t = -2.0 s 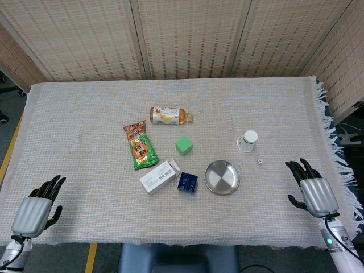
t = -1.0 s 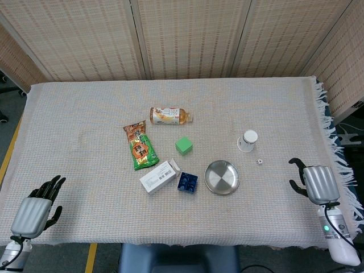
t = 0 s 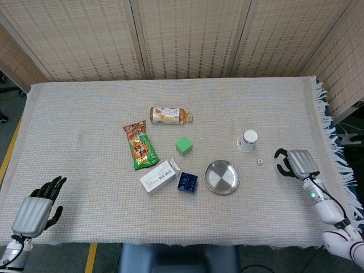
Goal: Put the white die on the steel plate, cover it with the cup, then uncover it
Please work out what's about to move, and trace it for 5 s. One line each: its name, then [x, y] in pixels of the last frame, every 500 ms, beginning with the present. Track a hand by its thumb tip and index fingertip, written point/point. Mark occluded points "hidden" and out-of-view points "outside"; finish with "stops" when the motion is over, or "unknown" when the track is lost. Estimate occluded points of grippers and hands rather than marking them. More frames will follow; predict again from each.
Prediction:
white die: [259, 162] [259, 162] [259, 162] [259, 162] [259, 162] [259, 162] [258, 163] [258, 163] [258, 163] [252, 165] [231, 174]
right robot hand: [278, 165]/[275, 158] [275, 168]/[271, 159] [273, 167]/[270, 159] [270, 167]/[267, 159] [265, 167]/[263, 160] [262, 165]/[261, 159] [261, 165]/[262, 162] [260, 165]/[261, 162] [259, 165]/[255, 154] [251, 168]/[251, 162] [232, 177]/[230, 171]

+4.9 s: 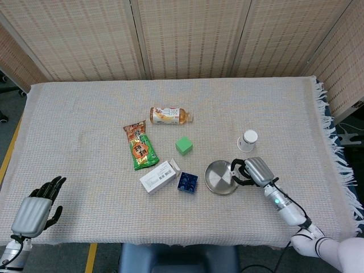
white die: [233, 173] [225, 175] [228, 180] [230, 184] [230, 184] [230, 184] [230, 184] [230, 184] hidden hidden hidden
white paper cup: [247, 141] [247, 141] [247, 141] [247, 141] [247, 141] [247, 142] [243, 146] [234, 160] [232, 180] [230, 181] [226, 180]
right robot hand: [234, 177]/[232, 171] [226, 177]/[224, 172] [231, 164]/[227, 152] [235, 149]/[232, 125] [239, 145]/[238, 115] [240, 147]/[240, 124] [234, 147]/[235, 135] [226, 163]/[225, 152] [225, 183]/[222, 172] [223, 186]/[220, 175] [220, 186]/[217, 176]

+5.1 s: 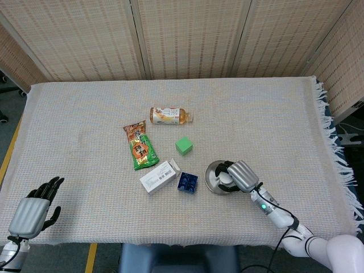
white paper cup: [225, 180] [228, 180] [226, 178] [221, 176] [219, 174] [220, 173] [217, 178] [216, 181] [217, 180] [220, 174] [252, 161]
right robot hand: [219, 185]/[217, 176] [221, 185]/[219, 176] [219, 183]/[217, 174] [213, 180]/[212, 172] [211, 178]/[210, 169] [212, 177]/[212, 168] [209, 184]/[208, 175] [207, 187]/[206, 178] [208, 185]/[208, 176] [211, 180]/[210, 170] [242, 164]/[243, 155]

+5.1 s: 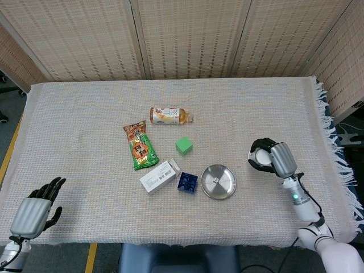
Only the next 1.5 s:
white paper cup: [260, 158] [266, 157] [253, 151] [254, 154]
right robot hand: [249, 160]/[251, 151] [257, 161]/[257, 149] [257, 163]/[257, 136] [261, 164]/[260, 134]

